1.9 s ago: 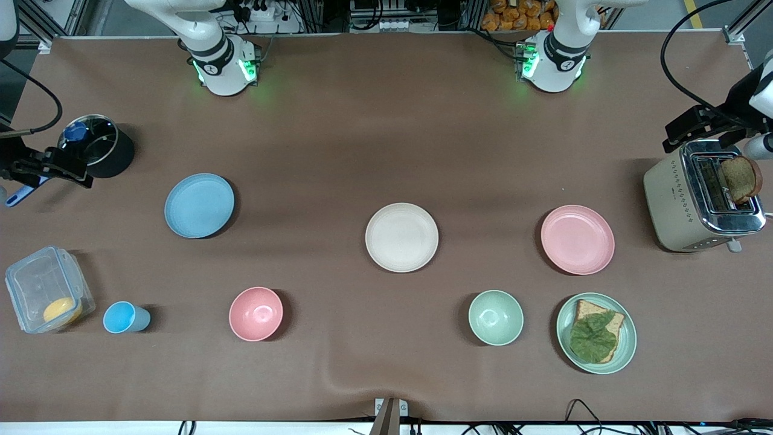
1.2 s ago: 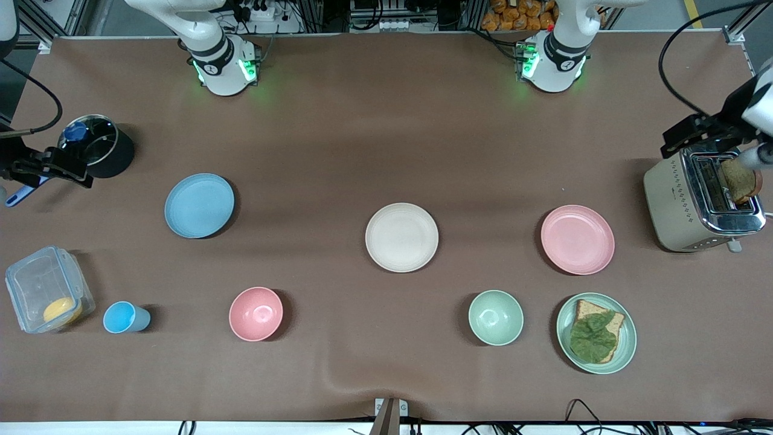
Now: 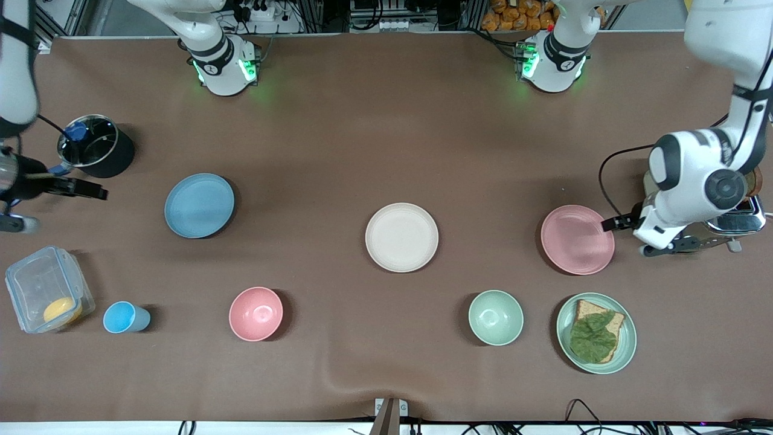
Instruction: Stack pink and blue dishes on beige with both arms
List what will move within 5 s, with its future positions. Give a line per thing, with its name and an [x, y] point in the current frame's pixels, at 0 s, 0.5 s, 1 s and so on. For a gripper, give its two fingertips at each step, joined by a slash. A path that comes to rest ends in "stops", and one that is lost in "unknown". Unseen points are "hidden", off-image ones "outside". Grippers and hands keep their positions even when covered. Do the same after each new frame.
pink plate: [577, 239] [577, 239] [577, 239] [577, 239] [573, 244] [570, 246] [510, 246] [455, 240] [409, 232] [404, 229] [403, 231]
robot's left gripper: [606, 229]/[638, 222] [597, 232]/[627, 225] [595, 233]/[620, 227] [596, 234]/[613, 229] [604, 236]/[606, 235] [608, 238]/[609, 237] [557, 241]/[559, 240] [473, 232]/[475, 231] [440, 225]/[441, 225] stops
robot's right gripper: [65, 191]/[104, 195] [100, 207]/[131, 205] [128, 217]/[154, 213] [149, 222]/[173, 217] [161, 224]/[180, 218] [173, 221]/[174, 220] [169, 221]/[170, 221] [164, 221]/[165, 220] stops

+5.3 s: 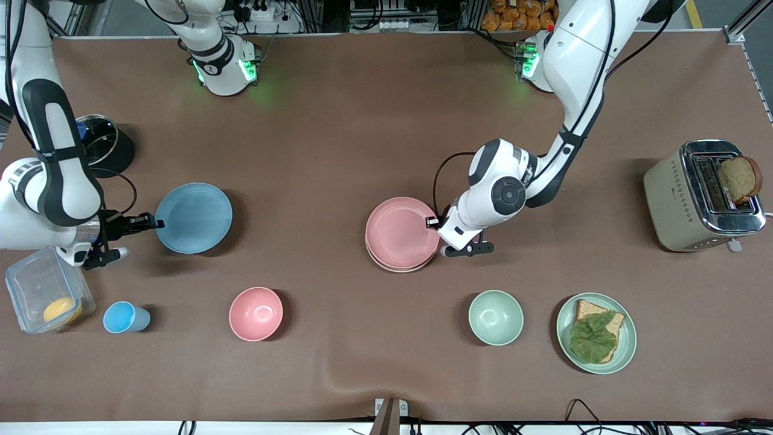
blue plate: [194, 219] [195, 220] [196, 220] [198, 218] [214, 218] [258, 221] [313, 224] [367, 226] [394, 229] [401, 232] [402, 234]
robot's left gripper: [435, 226]/[436, 226] [434, 229]/[436, 229] [434, 229]/[436, 228] [429, 234]/[443, 233] [481, 240]/[516, 235] [572, 214]/[615, 204] [600, 197]/[646, 185] [621, 177]/[669, 163] [647, 171]/[697, 161] stops
robot's right gripper: [161, 224]/[162, 224] [161, 225]/[162, 225] [162, 226]/[163, 225] [163, 226]/[164, 225] [177, 221]/[178, 221] [218, 224]/[219, 224] [292, 223]/[294, 223] [340, 226]/[341, 226] [361, 226]/[363, 225] [369, 230]/[370, 230] [362, 233]/[379, 232]

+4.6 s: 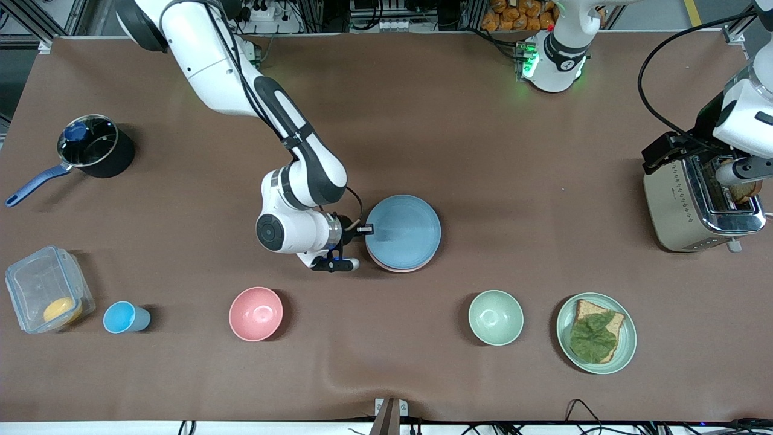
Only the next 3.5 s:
robot's right gripper: [369, 230]/[370, 230] [359, 235]/[379, 234] [314, 244]/[341, 246] [220, 243]/[248, 245] [144, 237]/[181, 238] [75, 182]/[120, 183] [54, 167]/[101, 170] [56, 167]/[103, 170]

